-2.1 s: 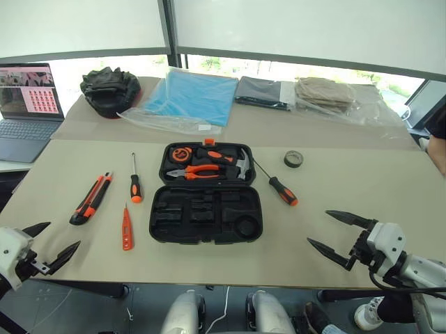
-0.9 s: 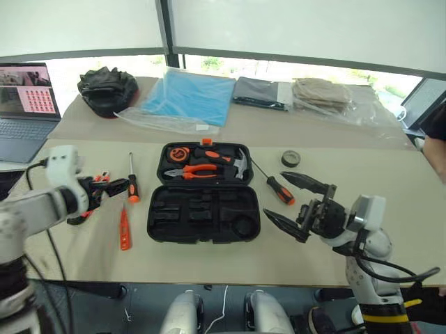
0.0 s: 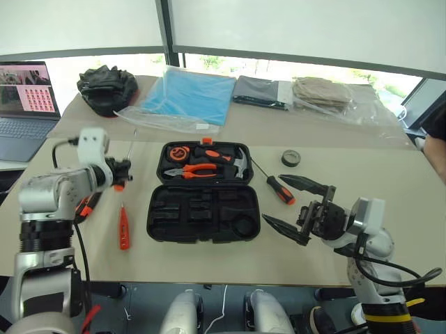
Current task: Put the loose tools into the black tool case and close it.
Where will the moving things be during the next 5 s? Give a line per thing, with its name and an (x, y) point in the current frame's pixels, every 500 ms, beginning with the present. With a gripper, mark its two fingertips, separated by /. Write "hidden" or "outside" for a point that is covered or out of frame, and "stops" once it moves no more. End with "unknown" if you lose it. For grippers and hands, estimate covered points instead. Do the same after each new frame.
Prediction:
orange and black flathead screwdriver: (125, 164) (168, 164) (196, 193) (198, 191) (200, 190) (201, 189) (202, 191) (199, 191) (197, 191) stops
orange and black Phillips screwdriver: (277, 184) (277, 184) (277, 184) (277, 184) (277, 184) (277, 184) (277, 184) (277, 184) (277, 184) (284, 182) (283, 176)
left gripper: (125, 166)/(131, 169) (176, 157)/(176, 163) (183, 190)/(183, 197) (187, 188)/(186, 195) (192, 186)/(191, 192) (200, 182)/(200, 187) (204, 182)/(203, 186) (165, 174)/(176, 196) (123, 197)/(131, 228) (141, 197)/(149, 230) (146, 196)/(155, 230)
right gripper: (278, 176)/(262, 214) (277, 186)/(265, 220) (270, 191)/(259, 221) (263, 191)/(252, 222) (259, 194)/(249, 225) (259, 196)/(249, 226) (260, 195)/(249, 225) (310, 202)/(292, 224) (324, 193)/(300, 210) (309, 187)/(295, 199) (297, 182)/(291, 190)

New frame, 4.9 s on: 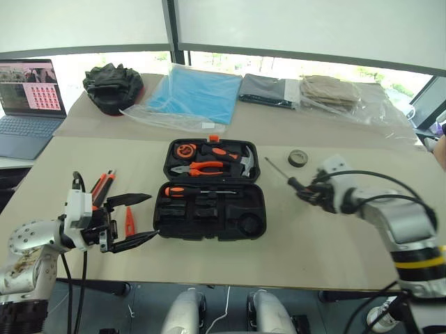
black tool case: (208, 190) (202, 190) (205, 190) (205, 190) (205, 191) (205, 191) stops
orange and black flathead screwdriver: (197, 191) (191, 193) (194, 192) (194, 192) (194, 193) (194, 194) (193, 194) (189, 195) (194, 195) stops
orange and black Phillips screwdriver: (291, 180) (254, 176) (221, 194) (218, 198) (218, 200) (217, 201) (216, 203) (211, 204) (216, 204) stops
left gripper: (152, 196)/(160, 231) (133, 198)/(145, 230) (131, 206)/(141, 238) (136, 203)/(148, 235) (141, 201)/(152, 232) (144, 200)/(156, 230) (140, 199)/(153, 228) (127, 194)/(145, 222) (24, 237)/(62, 247) (38, 247)/(72, 250) (118, 241)/(132, 235)
right gripper: (301, 188)/(296, 193) (274, 176)/(268, 189) (238, 189)/(237, 201) (230, 193)/(229, 204) (220, 197)/(219, 205) (212, 197)/(212, 201) (214, 193)/(214, 197) (198, 197)/(199, 201) (252, 182)/(242, 207) (269, 183)/(259, 219) (259, 177)/(251, 216)

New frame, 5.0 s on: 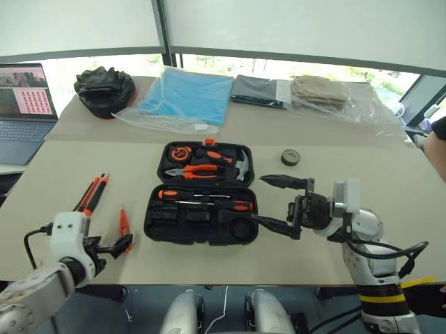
orange voltage tester pen: (125, 229) (126, 224) (130, 220) (171, 200) (185, 211) (184, 207) (183, 208) stops
orange and black utility knife: (89, 200) (98, 197) (98, 197) hidden hidden hidden hidden hidden hidden (93, 198) (91, 200)
roll of black tape: (291, 155) (298, 159) (299, 159) (299, 159) (293, 158) stops
left gripper: (118, 241)/(132, 235) (118, 231)/(131, 229) (123, 225)/(132, 226) (164, 197)/(162, 210) (176, 202)/(173, 216) (174, 200)/(172, 213) (176, 202)/(175, 216) (182, 199)/(180, 217) (189, 197)/(186, 212) (186, 203)/(185, 207) (143, 212)/(157, 215)
right gripper: (259, 177)/(251, 216) (257, 180)/(249, 219) (257, 178)/(248, 216) (269, 175)/(259, 212) (269, 187)/(260, 224) (267, 190)/(257, 227) (266, 190)/(255, 226) (263, 191)/(253, 228) (260, 191)/(251, 227) (260, 187)/(250, 223) (260, 183)/(250, 218)

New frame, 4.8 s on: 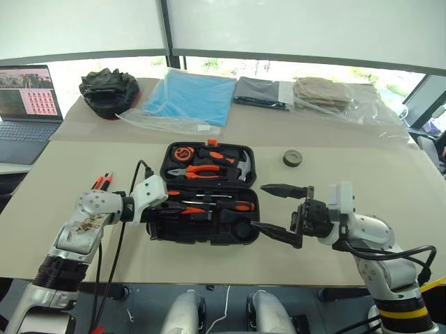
orange and black utility knife: (93, 198) (88, 202) (92, 199) (113, 197) (147, 195) (174, 210) (186, 226) (190, 226) (192, 229) stops
left gripper: (187, 206)/(185, 210) (78, 221)/(116, 222) (53, 214)/(88, 214) (76, 204)/(99, 210) (132, 194)/(137, 210) (167, 205)/(165, 222) (179, 220)/(176, 235) (183, 219)/(180, 235) (200, 205)/(195, 236) (198, 217)/(196, 227) (198, 223)/(196, 227)
right gripper: (260, 187)/(250, 222) (261, 176)/(249, 211) (255, 178)/(243, 213) (257, 181)/(245, 216) (265, 186)/(252, 221) (275, 197)/(263, 232) (281, 205)/(270, 241) (279, 204)/(267, 241) (274, 203)/(264, 239) stops

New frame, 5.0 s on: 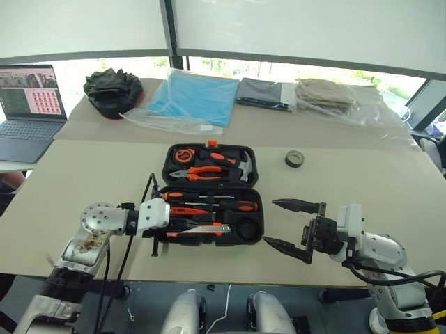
roll of black tape: (293, 158) (293, 158) (289, 157) (286, 157) (284, 156) (277, 151) (262, 191) (249, 222) (244, 226) stops
left gripper: (198, 223)/(196, 227) (201, 222)/(197, 226) (152, 165)/(166, 189) (154, 174)/(166, 201) (155, 184)/(166, 212) (157, 196)/(165, 226) (155, 206)/(163, 239) (155, 216)/(161, 251) (140, 204)/(152, 235) (130, 191)/(136, 205) (142, 187)/(143, 190)
right gripper: (272, 201)/(262, 237) (281, 202)/(268, 235) (354, 200)/(326, 215) (328, 181)/(307, 197) (301, 163)/(289, 178) (278, 148)/(269, 160) (262, 188)/(254, 203) (249, 220)/(242, 238) (253, 216)/(254, 241) (255, 195)/(256, 208) (250, 184)/(251, 187)

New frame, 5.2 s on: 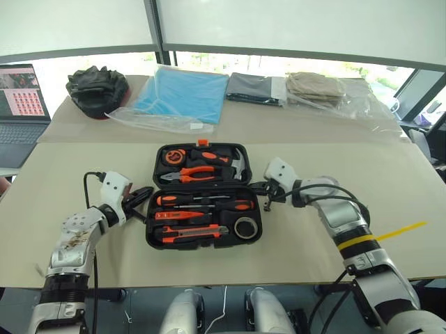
black tool case: (203, 196) (208, 213) (207, 214) (207, 214) (207, 214) (208, 212) (207, 193) (217, 221) (221, 227) (213, 222) (204, 200)
orange and black flathead screwdriver: (192, 199) (197, 216) (195, 216) (195, 216) (195, 216) (197, 214) (196, 205) hidden hidden hidden hidden
orange and black Phillips screwdriver: (216, 205) (222, 223) (220, 224) (220, 224) (220, 224) (221, 222) (220, 212) hidden hidden hidden hidden
orange voltage tester pen: (181, 215) (185, 234) (184, 235) (184, 235) (184, 235) (185, 232) (186, 223) (193, 228) hidden hidden hidden
orange and black utility knife: (192, 233) (197, 255) (195, 256) (195, 256) (195, 256) (196, 252) (198, 242) (204, 246) hidden hidden hidden
roll of black tape: (245, 228) (254, 248) (253, 249) (253, 249) (253, 249) (252, 247) (254, 235) (261, 236) hidden hidden hidden
left gripper: (152, 187)/(153, 191) (160, 204)/(160, 207) (122, 202)/(136, 210) (155, 193)/(156, 198) (159, 192)/(160, 197) (158, 186)/(159, 190) (151, 177)/(152, 181) (140, 219)/(148, 230) (134, 194)/(142, 205) (160, 199)/(160, 204) (149, 208)/(150, 212)
right gripper: (247, 185)/(248, 189) (252, 202)/(253, 205) (275, 187)/(265, 197) (254, 186)/(255, 191) (248, 186)/(249, 191) (252, 182)/(252, 187) (255, 170)/(256, 173) (282, 198)/(281, 209) (296, 240)/(294, 248) (254, 244)/(254, 248) (247, 200)/(247, 203)

